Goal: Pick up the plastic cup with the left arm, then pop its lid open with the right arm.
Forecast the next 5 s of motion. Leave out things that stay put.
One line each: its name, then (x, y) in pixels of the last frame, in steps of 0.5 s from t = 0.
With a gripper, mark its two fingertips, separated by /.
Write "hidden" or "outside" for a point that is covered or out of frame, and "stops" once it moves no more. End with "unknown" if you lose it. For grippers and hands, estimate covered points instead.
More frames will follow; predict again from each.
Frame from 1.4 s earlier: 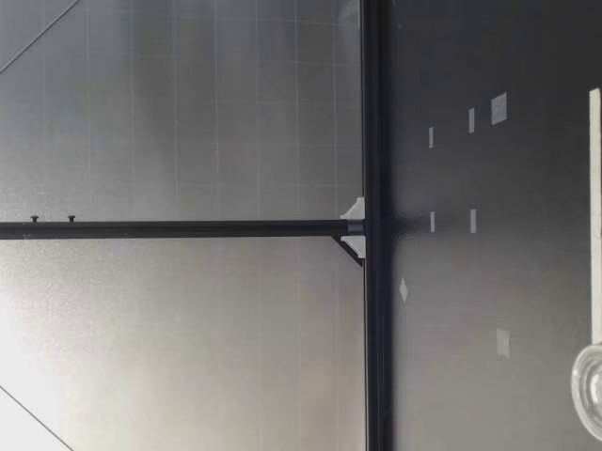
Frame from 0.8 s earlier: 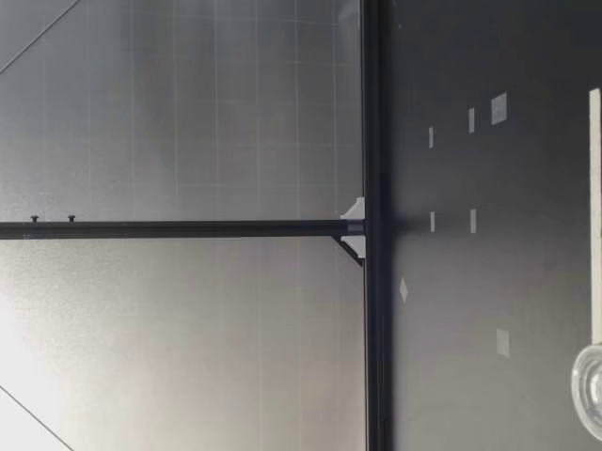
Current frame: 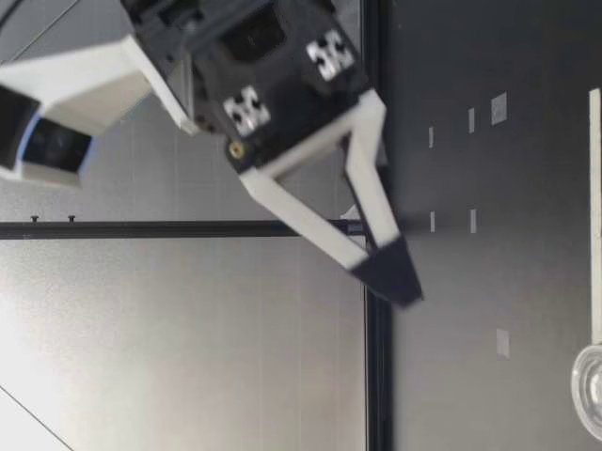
translucent plastic cup: (598, 393) (598, 393) (598, 393) (598, 393) (598, 391) (597, 385) (598, 375) (600, 368) (521, 366) (378, 362) (318, 352)
clear plastic lid: (595, 392) (595, 392) (595, 392) (595, 392) (595, 390) (593, 383) (594, 369) (594, 358) (510, 356) (387, 350) (384, 338)
left gripper: outside outside outside (588, 425)/(600, 440) (581, 414)/(600, 427) (578, 403)/(600, 416) (586, 392)/(600, 405) (597, 384)/(600, 396) (524, 380)/(537, 386) (391, 365)/(416, 367) (340, 343)/(361, 349)
right gripper: (414, 303)/(408, 299) (485, 334)/(478, 328) (556, 366)/(549, 357) (594, 381)/(587, 371) (591, 369)/(586, 362) (600, 354)/(596, 349) (600, 346)/(600, 341) (600, 340)/(600, 335) (515, 285)/(519, 281) (337, 220)/(342, 210) (219, 225)/(211, 200)

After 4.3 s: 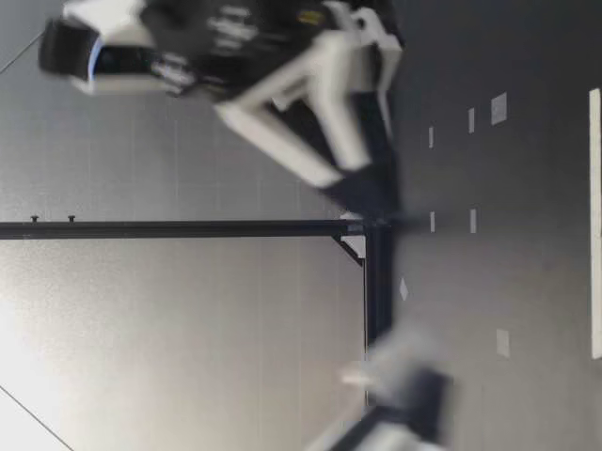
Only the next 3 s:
translucent plastic cup: (403, 366) (342, 356) (282, 346) (221, 336) (202, 357) (182, 385) (182, 390)
clear plastic lid: (388, 355) (385, 343) (383, 331) (380, 319) (525, 286) (547, 284) (550, 284)
left gripper: (412, 374)/(438, 374) (361, 352)/(383, 356) (309, 330)/(328, 338) (258, 308)/(273, 320) (245, 331)/(251, 343) (228, 364)/(231, 380) (228, 369)/(229, 385)
right gripper: (384, 218)/(395, 214) (266, 223)/(263, 204) (148, 227)/(132, 194) (30, 232)/(0, 183) (135, 151)/(80, 136) (195, 95)/(188, 140) (184, 95)/(180, 141)

